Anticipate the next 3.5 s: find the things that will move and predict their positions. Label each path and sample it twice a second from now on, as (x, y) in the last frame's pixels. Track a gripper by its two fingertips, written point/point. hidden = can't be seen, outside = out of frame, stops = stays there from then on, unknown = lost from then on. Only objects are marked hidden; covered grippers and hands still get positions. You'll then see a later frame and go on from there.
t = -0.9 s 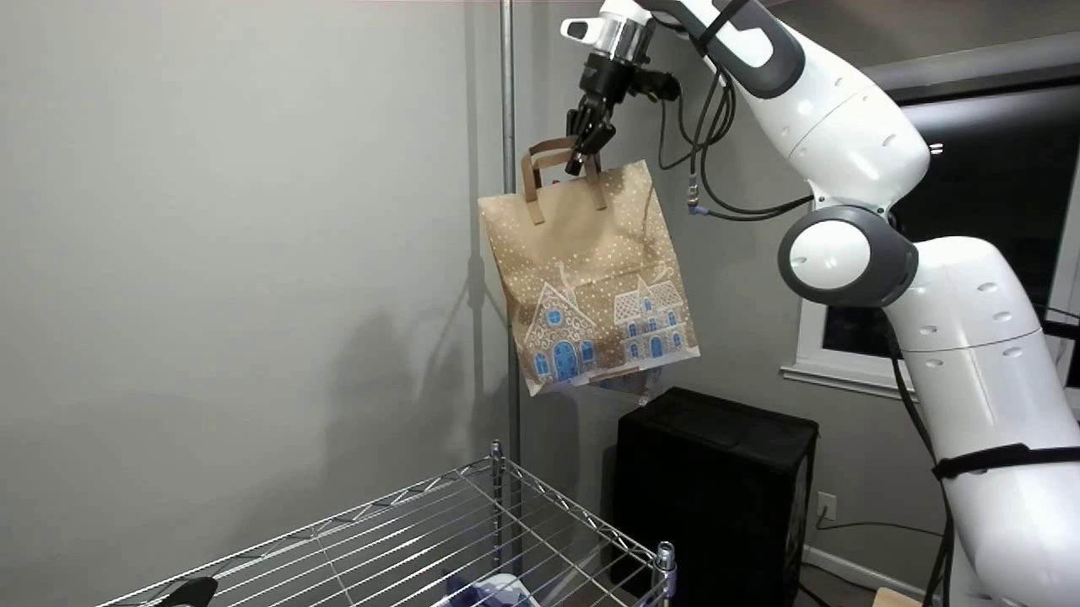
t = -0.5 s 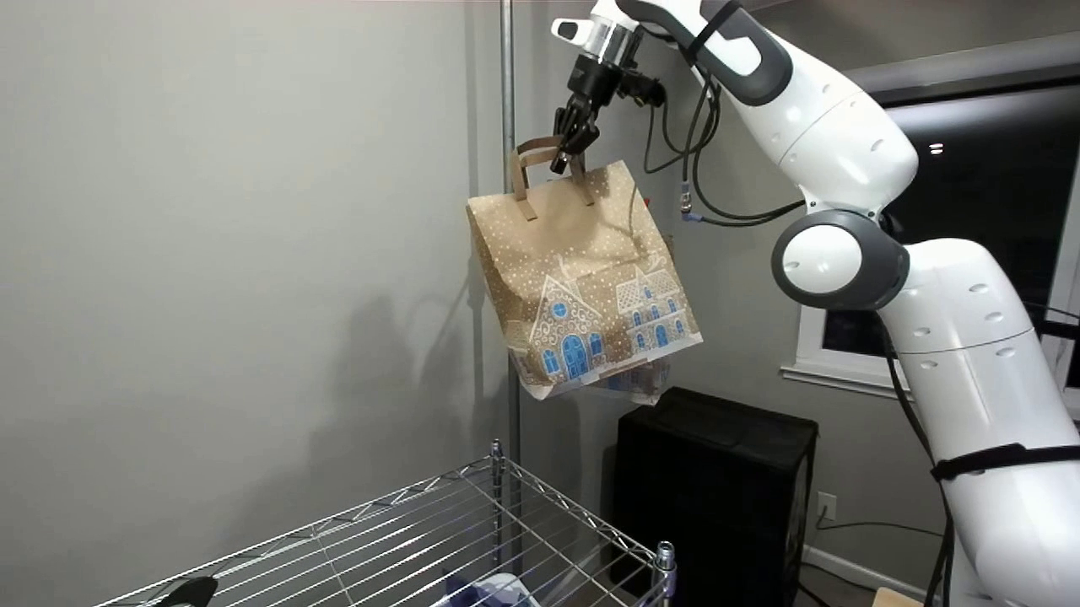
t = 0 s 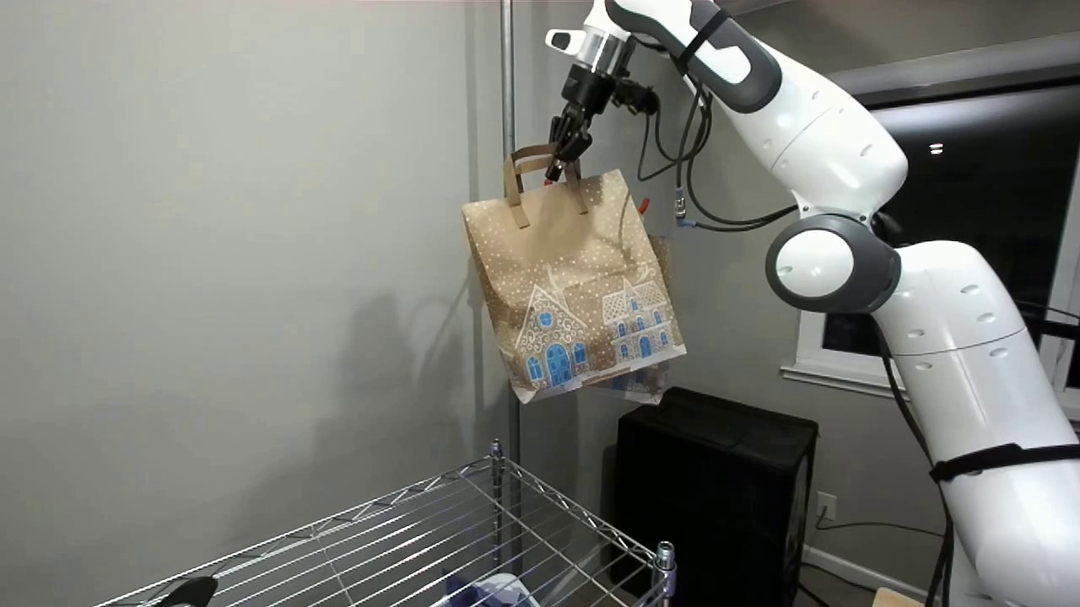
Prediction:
brown paper bag with blue house print: (572, 282) (569, 269) (571, 279) (546, 316) (547, 327) stops
gripper: (551, 180)/(551, 180) (546, 166)/(547, 166) (553, 168)/(554, 170) (557, 161)/(562, 173) (575, 146)/(583, 166) (632, 129)/(647, 143) (649, 115)/(668, 129) (650, 115)/(668, 129)

